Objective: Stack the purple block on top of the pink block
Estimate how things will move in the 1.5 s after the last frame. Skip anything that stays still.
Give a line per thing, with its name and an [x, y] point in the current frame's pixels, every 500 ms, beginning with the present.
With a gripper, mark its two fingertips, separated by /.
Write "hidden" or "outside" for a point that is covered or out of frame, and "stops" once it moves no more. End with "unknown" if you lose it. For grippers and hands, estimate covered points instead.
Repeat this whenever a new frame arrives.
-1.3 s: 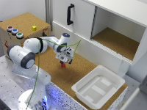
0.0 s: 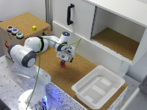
gripper: [69, 59]/[62, 56] [65, 54]/[57, 51] [60, 54]/[53, 51] [59, 54]/[52, 51]

